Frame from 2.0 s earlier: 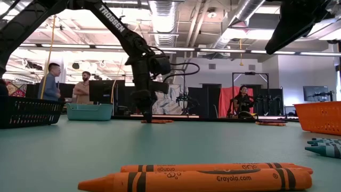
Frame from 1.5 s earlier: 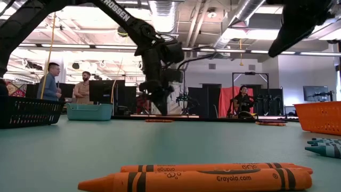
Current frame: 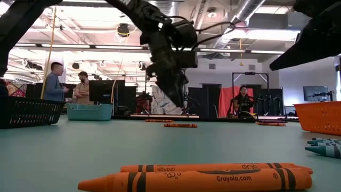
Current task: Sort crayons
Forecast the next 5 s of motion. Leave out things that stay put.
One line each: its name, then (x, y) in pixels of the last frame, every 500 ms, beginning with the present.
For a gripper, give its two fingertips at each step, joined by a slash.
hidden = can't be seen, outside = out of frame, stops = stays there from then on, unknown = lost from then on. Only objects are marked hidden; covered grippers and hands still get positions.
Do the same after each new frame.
orange crayon: (180, 125) (180, 125) (185, 110) (196, 71) (208, 31) hidden hidden hidden hidden (241, 22) (282, 62)
robot's left gripper: (184, 106)/(181, 106) (181, 124)/(178, 125) (178, 130)/(178, 130) (190, 104)/(190, 104) (211, 25)/(211, 25) outside outside outside outside (211, 35)/(205, 32) (171, 94)/(164, 94)
robot's right gripper: (270, 65)/(270, 66) (270, 66)/(270, 66) (269, 65)/(269, 65) (269, 65)/(269, 65) (251, 33)/(252, 34) outside outside outside outside (226, 12)/(226, 12) (267, 67)/(267, 67)

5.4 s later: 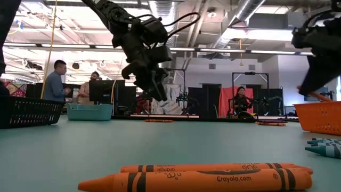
orange crayon: (315, 95) (333, 97) hidden hidden hidden hidden hidden hidden hidden hidden hidden
teal crayon: (330, 141) (330, 141) (330, 141) (330, 141) (330, 141) (330, 141) (330, 142) (330, 142) (330, 142) (330, 142) (328, 129)
teal crayon: (329, 151) (329, 151) (329, 151) (329, 151) (329, 151) (329, 151) (329, 155) (330, 161) (330, 165) stops
robot's left gripper: (167, 100)/(162, 101) (160, 97)/(152, 93) (176, 77)/(158, 73) (174, 66)/(153, 59) (185, 69)/(163, 63) (190, 108)/(171, 108) (192, 98)/(173, 97) (191, 100)/(171, 99) (191, 100)/(171, 99) stops
robot's right gripper: (302, 92)/(302, 92) (335, 101)/(335, 101) outside outside outside/(340, 50) outside outside outside/(339, 120) outside outside outside

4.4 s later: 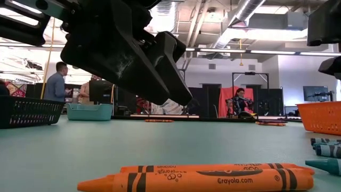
teal crayon: (330, 142) (329, 136) (316, 94) (279, 26) hidden hidden hidden hidden (177, 31) (123, 83) (101, 100)
robot's left gripper: (189, 100)/(168, 100) (189, 100)/(168, 100) (210, 84)/(201, 88) outside outside outside outside outside (184, 29)/(184, 29) (125, 79)/(125, 79) (107, 93)/(107, 93)
robot's right gripper: outside outside (302, 93)/(302, 93) (261, 9)/(261, 9) outside outside outside outside (227, 19)/(230, 19) (264, 72)/(263, 68) (303, 70)/(299, 70)

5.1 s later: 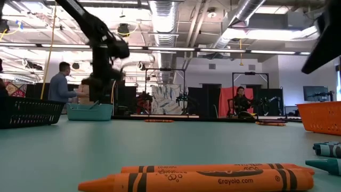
teal crayon: (330, 166) (330, 166) (330, 166) (332, 169) (335, 174) (339, 180) hidden hidden hidden hidden hidden
robot's left gripper: (103, 100)/(103, 100) (100, 111)/(99, 112) (101, 108)/(100, 109) (113, 88)/(112, 90) (127, 76)/(124, 78) (136, 67)/(131, 69) (152, 43)/(144, 43) (167, 18)/(156, 18) outside outside outside
robot's right gripper: (311, 69)/(307, 71) outside/(338, 74) outside outside outside outside outside outside outside outside outside

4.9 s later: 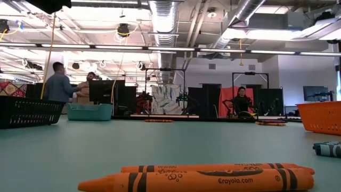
teal crayon: hidden hidden hidden hidden (154, 23) (125, 67) (104, 91) (94, 102) hidden hidden hidden
robot's left gripper: outside outside outside outside (157, 9)/(157, 9) (126, 69)/(126, 69) (108, 89)/(108, 89) (99, 102)/(99, 103) (97, 102)/(96, 105) (108, 90)/(107, 92) (125, 77)/(123, 78)
robot's right gripper: outside outside outside outside outside (212, 47)/(220, 39) (224, 64)/(231, 54) (230, 64)/(238, 54) (235, 64)/(242, 54) (259, 72)/(261, 62) (287, 85)/(281, 76)

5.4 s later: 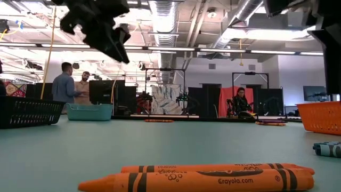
teal crayon: (331, 146) (331, 146) (331, 146) (331, 146) (330, 144) (329, 143) (329, 143) (284, 86) (229, 34) hidden hidden
robot's left gripper: (129, 63)/(123, 62) (128, 50)/(120, 49) (126, 48)/(118, 46) (128, 47)/(120, 45) (127, 47)/(119, 45) (128, 46)/(120, 44) (128, 46)/(120, 44) (134, 36)/(125, 32) outside outside outside
robot's right gripper: outside/(333, 91) outside outside outside outside outside outside (280, 86)/(280, 86) (198, 2)/(198, 2) outside outside

